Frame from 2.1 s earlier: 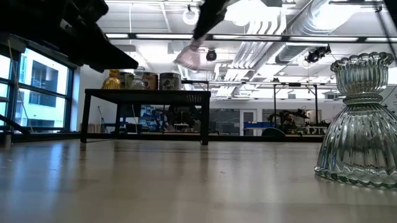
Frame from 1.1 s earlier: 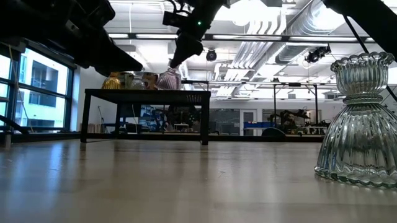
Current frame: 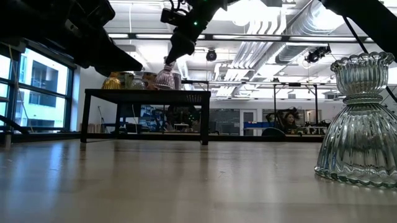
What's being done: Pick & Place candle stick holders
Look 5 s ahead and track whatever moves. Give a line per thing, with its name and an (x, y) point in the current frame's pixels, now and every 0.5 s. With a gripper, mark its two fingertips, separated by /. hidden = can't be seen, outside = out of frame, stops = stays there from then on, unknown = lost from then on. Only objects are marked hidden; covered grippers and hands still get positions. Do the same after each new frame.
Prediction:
pink glass candlestick holder: (166, 74) (176, 80) (177, 81) (175, 81) (170, 81) stops
robot's right gripper: (167, 61)/(168, 60) (167, 61)/(167, 60) (192, 73)/(192, 73) (185, 95)/(186, 95) (177, 85)/(177, 85) (183, 84)/(183, 84) (174, 79)/(174, 79) (188, 61)/(188, 61) (272, 14)/(272, 14) outside outside

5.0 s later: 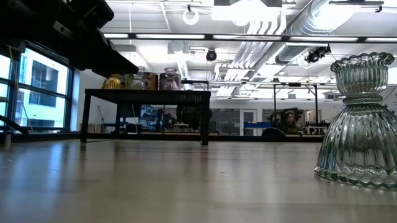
metal tin with white label: hidden hidden (282, 112) (258, 118) (258, 125) (257, 127) (254, 124) (242, 94) (221, 68) (203, 69) (197, 78)
robot's right gripper: outside outside (329, 83)/(329, 83) (262, 100)/(262, 100) (267, 103)/(264, 101) (262, 112)/(260, 111) (258, 108)/(257, 108) (246, 79)/(246, 79) (223, 41)/(223, 41) (203, 60)/(203, 60) (197, 68)/(197, 68)

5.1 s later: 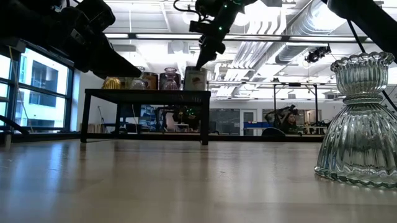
pale green glass candlestick holder: (362, 124) (362, 124) (362, 124) (362, 124) (362, 124) (362, 124) (362, 124) (362, 124) (362, 124) (353, 126) (291, 101)
robot's right gripper: (196, 67)/(196, 67) (195, 67)/(195, 67) (193, 71)/(193, 71) (191, 70)/(192, 68) (199, 49)/(199, 50) (183, 33)/(183, 33) (257, 31)/(257, 31) (304, 30)/(303, 32) outside/(367, 35) (379, 78)/(350, 82) (298, 67)/(295, 67)

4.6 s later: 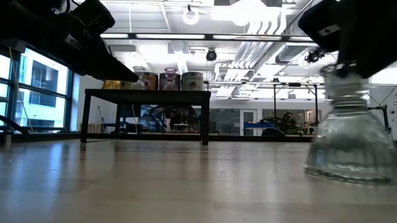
pale green glass candlestick holder: (350, 127) (276, 94) (219, 63) (197, 67) (195, 78) stops
robot's left gripper: (138, 65)/(138, 65) (139, 69)/(139, 69) (139, 70)/(139, 70) (139, 69)/(139, 69) (139, 69)/(139, 69) (138, 69)/(138, 69) (137, 66)/(137, 66) (135, 35)/(135, 35) (125, 50)/(125, 50) (106, 53)/(106, 53) (105, 55)/(105, 55)
robot's right gripper: (361, 80)/(346, 83) (280, 53)/(278, 54) (218, 24)/(218, 24) (198, 57)/(198, 57) (195, 66)/(195, 66) (194, 65)/(194, 63) (200, 48)/(200, 48) (238, 47)/(238, 47) (283, 57)/(283, 57) (298, 70)/(298, 70) (300, 71)/(300, 71)

